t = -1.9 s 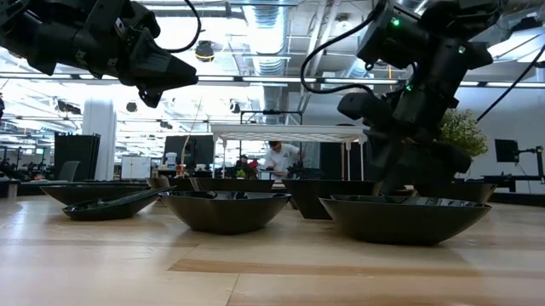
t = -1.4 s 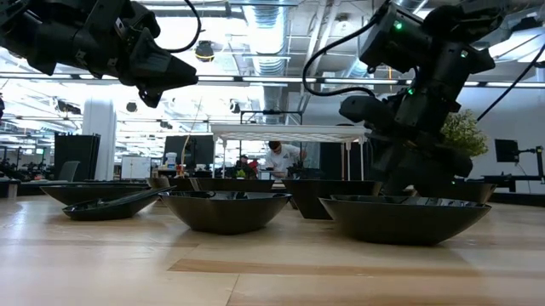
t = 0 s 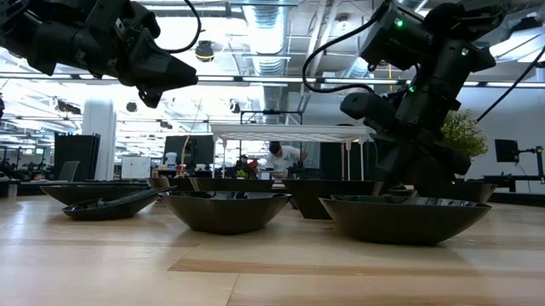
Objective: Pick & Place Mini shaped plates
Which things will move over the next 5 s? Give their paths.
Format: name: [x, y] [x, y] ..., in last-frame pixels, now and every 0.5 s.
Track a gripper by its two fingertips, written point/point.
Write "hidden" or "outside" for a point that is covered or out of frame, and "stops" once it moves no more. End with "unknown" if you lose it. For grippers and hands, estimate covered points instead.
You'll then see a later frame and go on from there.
small glossy black plate: hidden [375, 163] [370, 135] [348, 104] [342, 108] [342, 112] [344, 116] [345, 121] [346, 125] stops
robot's right gripper: [374, 195]/[374, 195] [371, 159]/[371, 159] [367, 133]/[367, 133] [345, 87]/[345, 87] [338, 101]/[338, 101] [342, 114]/[342, 114] [344, 116]/[344, 116] [344, 116]/[344, 116] [342, 116]/[345, 117] [343, 98]/[346, 99] [340, 63]/[342, 65]

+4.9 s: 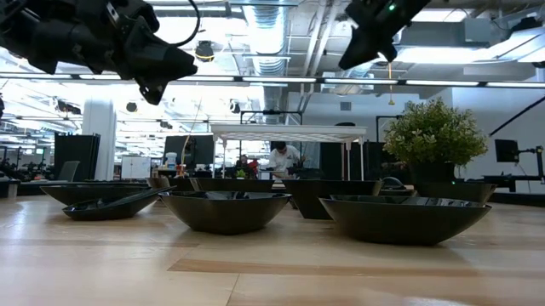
robot's left gripper: [197, 81]/[194, 74] [198, 157]/[195, 155] [183, 137]/[180, 132] [167, 168]/[161, 165] [166, 184]/[161, 182] [168, 195]/[160, 192] [168, 200]/[160, 198] [168, 208]/[161, 206] [167, 210]/[159, 208] [167, 208]/[162, 206] [166, 206]/[165, 206]
robot's right gripper: [340, 65]/[342, 67] [344, 57]/[345, 61] [363, 32]/[362, 38] [357, 39]/[356, 45] [352, 42]/[352, 47] stops

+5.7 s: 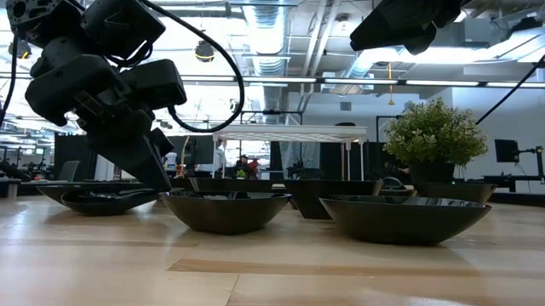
black teardrop mini plate: [115, 201] [145, 117] [201, 47] [232, 38] [259, 29] [272, 36] [276, 37] [276, 37] [276, 37] [278, 36] [280, 34]
robot's left gripper: [168, 203]/[168, 203] [187, 121]/[187, 120] [229, 14]/[229, 14] [234, 23]/[234, 23] [254, 26]/[254, 26] [267, 31]/[267, 31] [270, 33]/[270, 32] [270, 33]/[270, 33] [269, 33]/[270, 33] [269, 32]/[269, 32] [270, 27]/[270, 27]
robot's right gripper: [352, 41]/[352, 47] [352, 41]/[352, 47] [347, 44]/[349, 48] [321, 8]/[324, 11] [296, 41]/[300, 42] [307, 32]/[312, 30] [298, 16]/[304, 14] [282, 21]/[292, 17] [278, 31]/[291, 25] [280, 32]/[290, 28] [281, 31]/[288, 29]

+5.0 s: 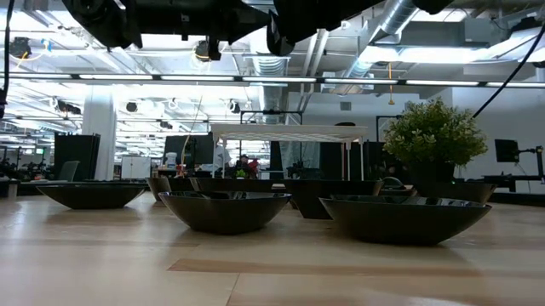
black teardrop mini plate: [280, 34] [281, 33] [283, 31] [284, 31] [284, 30] [285, 30] [285, 30] [289, 35] [297, 48] [314, 64] [336, 91]
robot's left gripper: [270, 27]/[270, 27] [270, 25]/[270, 25] [270, 25]/[270, 25] [270, 25]/[270, 25] [270, 25]/[270, 25] [270, 26]/[270, 25] [270, 26]/[270, 25] [268, 30]/[272, 24] [260, 31]/[264, 24] [210, 17]/[212, 9] [201, 16]/[202, 8]
robot's right gripper: [281, 31]/[288, 29] [282, 31]/[287, 29] [283, 30]/[287, 28] [278, 23]/[282, 21] [279, 23]/[282, 21] [281, 22]/[281, 22] [281, 22]/[281, 22] [281, 24]/[281, 24] [290, 36]/[290, 35] [312, 57]/[312, 57] [337, 91]/[337, 91]

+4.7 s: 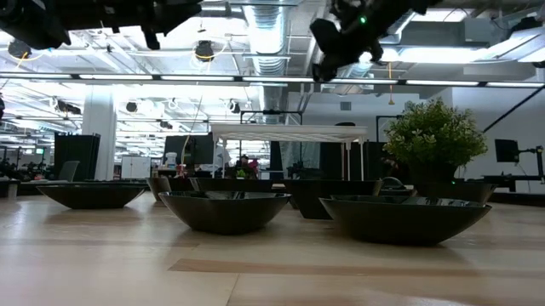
black teardrop mini plate: [324, 71] [340, 102] [344, 122] [345, 123] [345, 124] [346, 124] [346, 124] [346, 124] [346, 124] hidden hidden
robot's left gripper: [201, 16]/[203, 8] [201, 16]/[202, 8] [201, 16]/[202, 8] [201, 16]/[202, 8] [201, 16]/[202, 8] [201, 16]/[202, 8] [204, 31]/[206, 24] stops
robot's right gripper: [321, 70]/[321, 70] [339, 99]/[339, 99] [341, 122]/[341, 122] [340, 122]/[342, 122] [339, 115]/[343, 115] [359, 102]/[363, 99] [338, 94]/[342, 91] [311, 91]/[313, 95] [314, 112]/[317, 117] [307, 157]/[311, 162] [305, 169]/[309, 172]

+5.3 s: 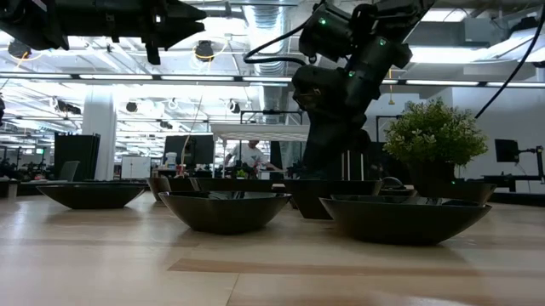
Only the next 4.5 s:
small black dish: [308, 201] [308, 201] [308, 201] [308, 201] [308, 201] [308, 201] [308, 201] [308, 201] hidden [318, 182]
robot's right gripper: [304, 169]/[308, 173] [308, 172]/[313, 175] [309, 173]/[314, 176] [307, 176]/[318, 182] [305, 191]/[318, 196] [308, 198]/[320, 202] [310, 198]/[318, 201] [315, 200]/[320, 202] [315, 198]/[318, 199] [315, 181]/[316, 181]

